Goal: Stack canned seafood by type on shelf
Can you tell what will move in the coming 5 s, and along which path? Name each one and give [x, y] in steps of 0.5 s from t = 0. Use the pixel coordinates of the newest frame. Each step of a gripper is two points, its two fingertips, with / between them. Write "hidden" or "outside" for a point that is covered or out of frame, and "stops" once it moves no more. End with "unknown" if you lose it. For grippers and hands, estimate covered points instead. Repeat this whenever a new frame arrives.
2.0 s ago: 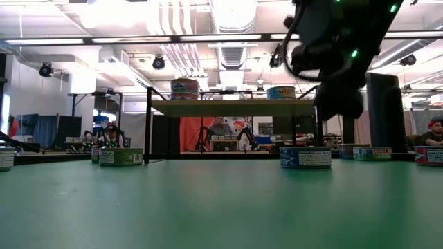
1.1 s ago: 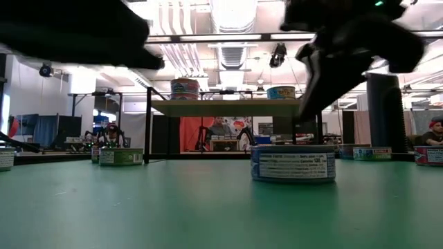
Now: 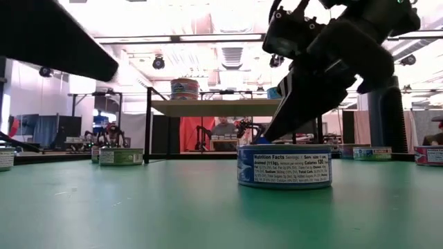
blue albacore tuna can: [284, 167] [294, 165] [304, 164] [310, 163] [298, 164] [276, 166] [273, 167] [273, 167] [227, 166] [170, 166] [136, 167]
robot's left gripper: [111, 72]/outside [93, 69]/outside [110, 44]/outside [116, 36]/outside [118, 40]/outside [117, 41]/outside [112, 41]/outside [87, 84]/outside [54, 149]/outside [35, 143]/outside [82, 163]/[23, 180]
robot's right gripper: [260, 149]/[260, 149] [277, 139]/[277, 139] [317, 167]/[317, 167] [319, 136]/[318, 136] [282, 158]/[282, 158] [228, 133]/[227, 133] [300, 133]/[299, 134] [334, 200]/[333, 200] [265, 174]/[265, 174] [213, 176]/[213, 176] [185, 171]/[185, 171]

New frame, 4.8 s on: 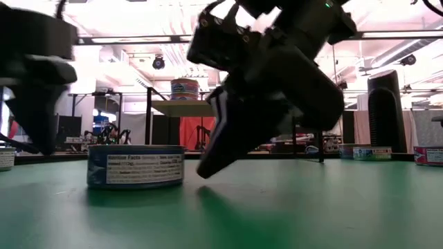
blue albacore tuna can: [136, 167] [139, 167] [152, 169] [152, 169] [152, 174] [114, 177] [130, 176] [133, 178] [167, 181] [174, 178] [179, 167]
robot's left gripper: [49, 156]/outside [116, 158]/[68, 161] [54, 117]/outside [111, 147]/[79, 157] [127, 176]/[73, 197] [112, 172]/[33, 193] [114, 170]/[42, 185] [140, 196]/[80, 231] [187, 185]/[149, 226] [196, 170]/[184, 193] [183, 174]/[177, 189]
robot's right gripper: [193, 183]/[193, 183] [190, 174]/[190, 174] [211, 188]/[211, 188] [198, 179]/[198, 179] [202, 180]/[202, 180] [194, 177]/[194, 177] [236, 200]/[236, 200] [203, 177]/[203, 177] [218, 188]/[217, 188] [220, 192]/[220, 192] [250, 188]/[249, 188]

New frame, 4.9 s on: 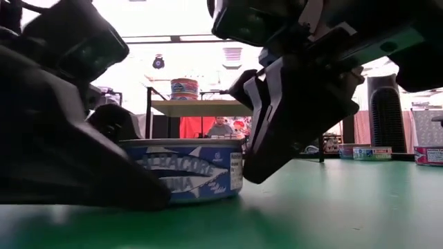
blue albacore tuna can: [178, 172] [182, 147] [194, 75] [201, 61] [201, 72] [200, 85] [199, 93] [207, 94] [218, 96] [230, 98] [242, 101]
robot's left gripper: [182, 175]/[174, 190] [184, 160]/[171, 175] [193, 75]/[189, 66] [199, 69]/[199, 66] [197, 83]/[201, 82] [194, 90]/[198, 89] [194, 103]/[200, 101] [190, 105]/[195, 104] [188, 92]/[190, 91] [188, 64]/[183, 57] [190, 77]/[182, 68]
robot's right gripper: [236, 192]/[236, 192] [272, 134]/[271, 134] [223, 77]/[223, 77] [229, 43]/[229, 43] [208, 52]/[208, 52] [194, 70]/[194, 70] [190, 85]/[190, 85] [203, 97]/[203, 97] [212, 100]/[212, 100] [234, 107]/[234, 107] [242, 107]/[242, 106]

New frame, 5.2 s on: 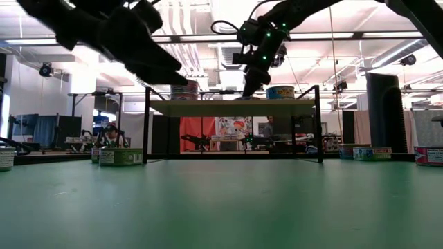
blue albacore tuna can: hidden hidden hidden hidden hidden hidden hidden hidden hidden [8, 171] [71, 171]
robot's left gripper: [187, 82]/[179, 67] [161, 117]/[161, 109] [153, 118]/[152, 110] [134, 128]/[136, 128] [119, 97]/[127, 105] [90, 107]/[78, 102] outside outside outside [14, 148]/[14, 148] [89, 111]/[89, 111]
robot's right gripper: [243, 107]/[243, 107] [247, 107]/[247, 107] [251, 104]/[251, 104] [241, 88]/[241, 88] [231, 71]/[230, 71] [264, 75]/[264, 75] [316, 87]/[316, 87] [294, 93]/[293, 93] [320, 126]/[320, 126] [345, 144]/[344, 144] [369, 134]/[368, 134]

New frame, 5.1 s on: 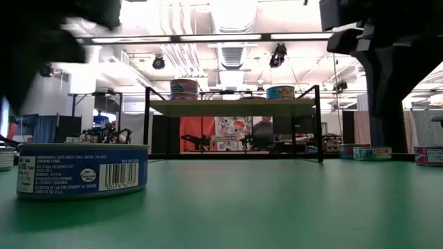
blue albacore tuna can: [83, 172] [83, 172] [214, 164] [248, 163] [235, 163] [251, 163] stops
robot's left gripper: [8, 117]/[8, 117] outside [174, 161]/[174, 161] [157, 162]/[157, 162] [206, 171]/[206, 171] [160, 177]/[160, 177] [157, 176]/[157, 176] [175, 177]/[176, 182] [177, 182]/[177, 189] [204, 178]/[210, 183] [211, 179]/[219, 183]
robot's right gripper: [373, 133]/[373, 133] [358, 132]/[358, 131] [316, 132]/[315, 132] [278, 176]/[278, 175] [265, 173]/[265, 173] [297, 189]/[297, 189] [317, 184]/[317, 184] [301, 198]/[296, 189] [276, 201]/[282, 180] [238, 178]/[251, 168] [236, 178]/[250, 166]

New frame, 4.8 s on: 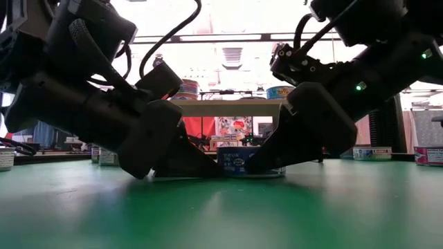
blue albacore tuna can: [251, 162] [249, 161] [253, 161] [238, 140] [224, 118] [231, 68] [247, 53] [247, 69] [249, 79] [251, 89] [246, 91]
robot's left gripper: [211, 179]/[220, 183] [211, 179]/[220, 183] [222, 169]/[229, 173] [190, 138]/[192, 141] [156, 45]/[159, 49] [182, 12]/[183, 12] [215, 25]/[215, 24] [227, 42]/[227, 41] [234, 57]/[233, 57] [236, 63]/[235, 62] [235, 69]/[234, 68]
robot's right gripper: [236, 179]/[249, 168] [236, 178]/[251, 165] [237, 179]/[253, 167] [237, 178]/[248, 171] [222, 132]/[230, 121] [230, 66]/[238, 58] [246, 61]/[255, 61] [244, 78]/[252, 79] [244, 86]/[254, 88] [249, 95]/[257, 95] [241, 94]/[253, 96]

